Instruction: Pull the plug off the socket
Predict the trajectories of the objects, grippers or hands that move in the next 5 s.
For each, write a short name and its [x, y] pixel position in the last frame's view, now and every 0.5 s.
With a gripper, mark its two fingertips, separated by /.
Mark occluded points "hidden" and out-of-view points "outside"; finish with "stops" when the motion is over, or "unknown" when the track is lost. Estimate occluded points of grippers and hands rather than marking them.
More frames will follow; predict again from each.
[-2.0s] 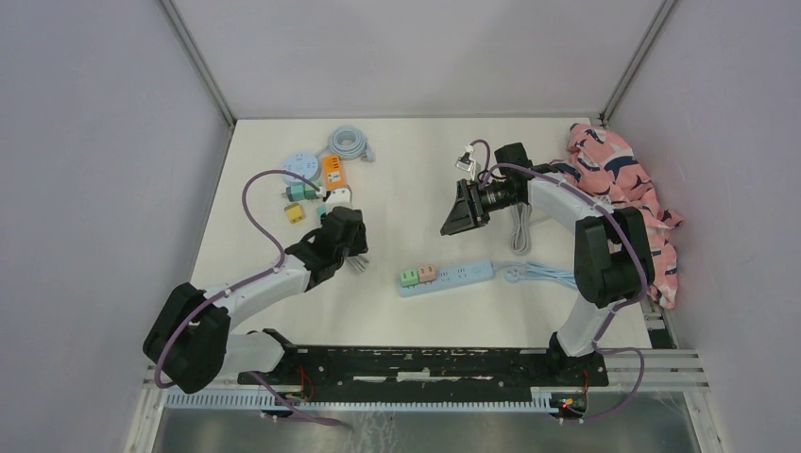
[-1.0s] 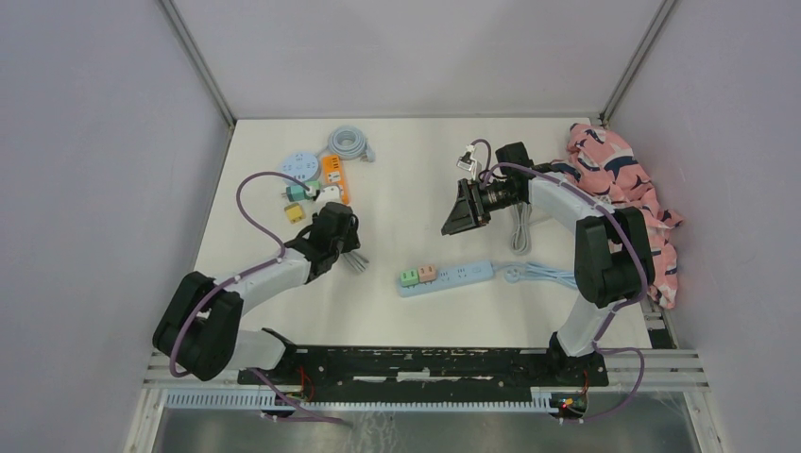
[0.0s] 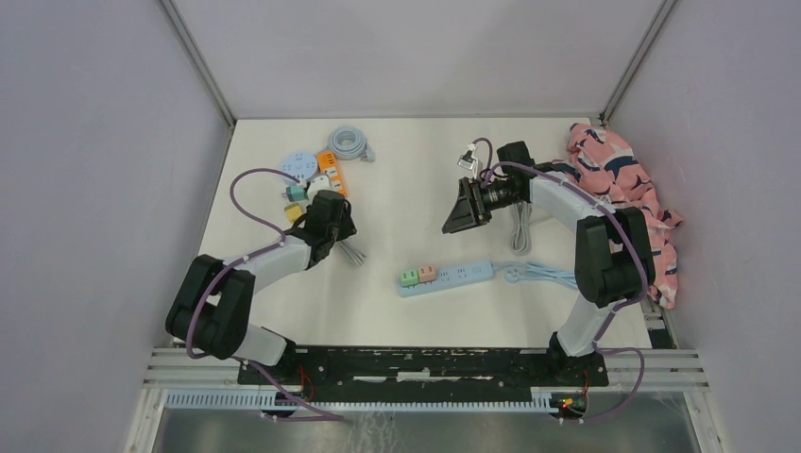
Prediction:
robot's left gripper: [335, 226]/[349, 221] [332, 225]/[357, 216] [352, 223]/[374, 219] [380, 239]/[391, 248] [403, 260]/[413, 275] [399, 255]/[414, 274] [376, 248]/[399, 264] [374, 251]/[398, 265] [377, 265]/[398, 286] [383, 271]/[400, 294] [385, 274]/[399, 293]
robot's right gripper: [443, 229]/[450, 230] [443, 229]/[450, 230] [446, 229]/[453, 227] [450, 228]/[456, 222] [457, 246]/[461, 231] [458, 292]/[451, 258] [460, 309]/[446, 274] [459, 314]/[445, 283] [438, 296]/[433, 267] [430, 285]/[426, 259] [421, 278]/[419, 253]

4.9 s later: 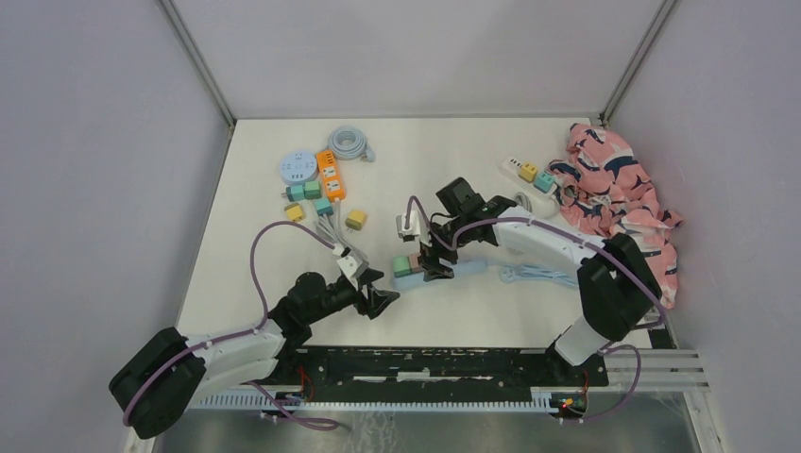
light blue power strip: [441, 273] [440, 269] [439, 267] [441, 265] [442, 264] [442, 265] [444, 272] [448, 284] [453, 288] stops
pink cube plug: [418, 263] [419, 259] [419, 257] [421, 255] [421, 254] [420, 256] [423, 264] [430, 277] [434, 283] stops
green cube plug: [402, 265] [402, 261] [402, 259] [403, 257] [404, 255] [404, 258] [407, 268] [414, 281] [418, 287] stops
robot's left gripper: [384, 274]/[399, 293] [385, 271]/[400, 290] [383, 261]/[399, 269] [376, 258]/[391, 257] [379, 260]/[392, 256] [402, 258]/[406, 256] [404, 259]/[406, 259] [412, 272]/[416, 278] [419, 283]/[422, 291] stops
robot's right gripper: [424, 279]/[421, 253] [436, 275]/[433, 250] [448, 271]/[445, 249] [447, 270]/[445, 260] [449, 267]/[447, 257] [446, 269]/[444, 259] [447, 283]/[436, 251] [456, 279]/[445, 246] [437, 290]/[430, 261] [436, 286]/[433, 277] [437, 287]/[433, 278]

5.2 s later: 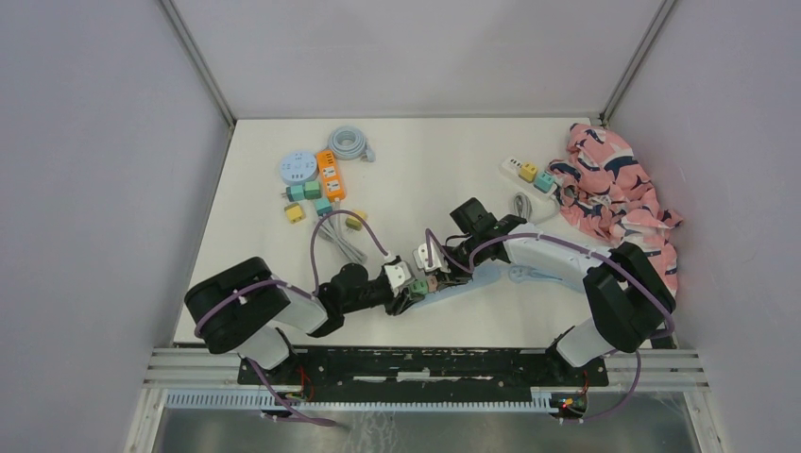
light blue power strip: [454, 288] [457, 287] [462, 285] [466, 285] [472, 283] stops
pink cube plug: [436, 283] [437, 282] [444, 278] [446, 279] [450, 280] [453, 276] [450, 270] [448, 267] [446, 264] [439, 253] hidden
green cube plug: [421, 287] [422, 285] [427, 283] [430, 285] stops
robot's left gripper: [419, 281]/[425, 296] [424, 282]/[427, 291] [430, 279]/[433, 288] [434, 281]/[437, 291] [439, 280]/[442, 290] [441, 279]/[444, 288] [440, 280]/[443, 289] [439, 278]/[442, 289] [419, 264]/[433, 290] [393, 248]/[417, 271] [398, 239]/[424, 255]
robot's right gripper: [437, 288]/[433, 278] [437, 288]/[433, 278] [445, 282]/[443, 273] [447, 283]/[444, 274] [452, 285]/[448, 276] [455, 283]/[451, 275] [452, 276]/[449, 267] [451, 273]/[447, 264] [449, 268]/[447, 259] [442, 259]/[441, 252] [432, 235]/[434, 234]

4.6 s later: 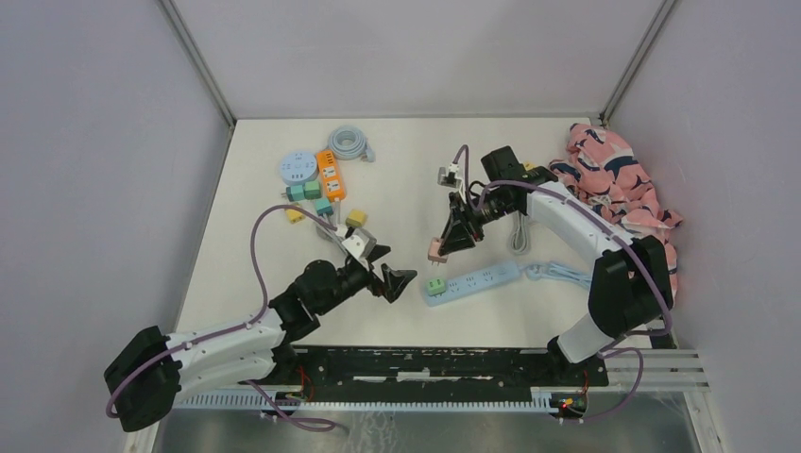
pink cube plug: [437, 250] hidden hidden hidden hidden hidden hidden hidden hidden [352, 223] hidden
robot's left gripper: [391, 248]/[416, 270] [400, 234]/[428, 247] [411, 235]/[441, 242] [423, 238]/[440, 243] [406, 244]/[423, 248] [352, 239]/[368, 237] [336, 237]/[351, 231] [332, 230]/[346, 223] [327, 231]/[348, 219] [335, 224]/[361, 211] [374, 220]/[387, 224]
robot's right gripper: [439, 251]/[439, 245] [431, 236]/[433, 236] [433, 233]/[435, 235] [432, 233]/[435, 235] [433, 234]/[439, 236] [438, 232]/[444, 233] [438, 231]/[444, 233] [438, 231]/[444, 232] [440, 231]/[446, 232] [442, 232]/[448, 231] [453, 248]/[455, 224]

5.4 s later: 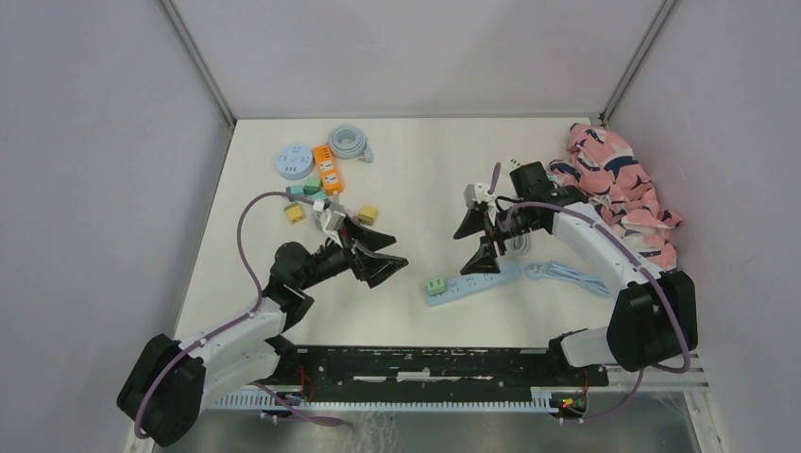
green cube plug: [436, 287] [436, 287] [436, 287] [435, 287] [435, 286] [436, 281] [437, 283] [441, 276] stops
robot's left gripper: [395, 238]/[407, 258] [384, 249]/[401, 268] [380, 256]/[398, 276] [380, 258]/[396, 281] [396, 273]/[409, 302] [414, 274]/[427, 305] [429, 277]/[439, 303] [436, 282]/[442, 298] stops
robot's right gripper: [459, 271]/[453, 238] [448, 304]/[434, 271] [441, 306]/[428, 275] [437, 295]/[432, 281] [436, 290]/[433, 281] [437, 286]/[434, 277] [437, 289]/[433, 279] [439, 284]/[436, 275] [443, 279]/[440, 270] stops

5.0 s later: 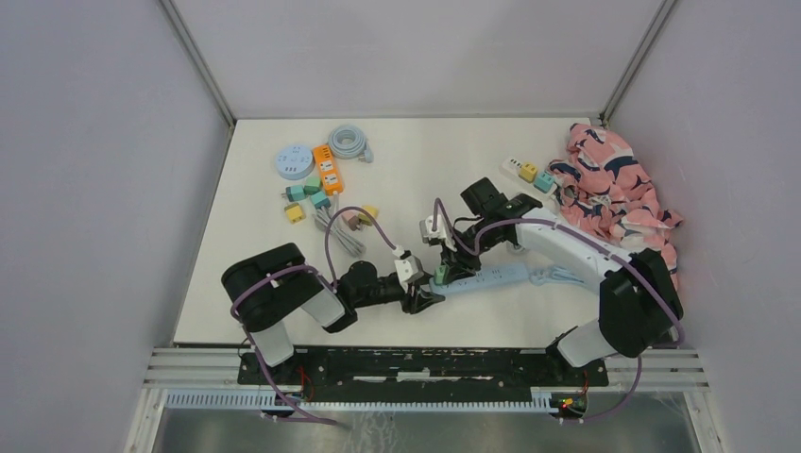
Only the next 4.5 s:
green cube plug: [443, 273] [442, 271] [444, 271] [441, 270] [432, 271] [441, 265] [442, 260] [438, 253] [433, 237] [431, 241]
robot's left gripper: [440, 281]/[445, 297] [438, 282]/[443, 298] [439, 278]/[444, 294] [438, 276]/[443, 292] [428, 287]/[434, 301] [421, 277]/[433, 298] [407, 264]/[425, 288] [396, 250]/[418, 272] [390, 246]/[414, 261] [402, 237]/[431, 246]
robot's right gripper: [443, 279]/[441, 270] [438, 283]/[436, 274] [442, 282]/[439, 272] [442, 277]/[439, 267] [433, 275]/[431, 266] [441, 270]/[439, 262] [442, 265]/[440, 257] [438, 256]/[437, 249] [432, 238]/[432, 234] [428, 238]/[431, 240]

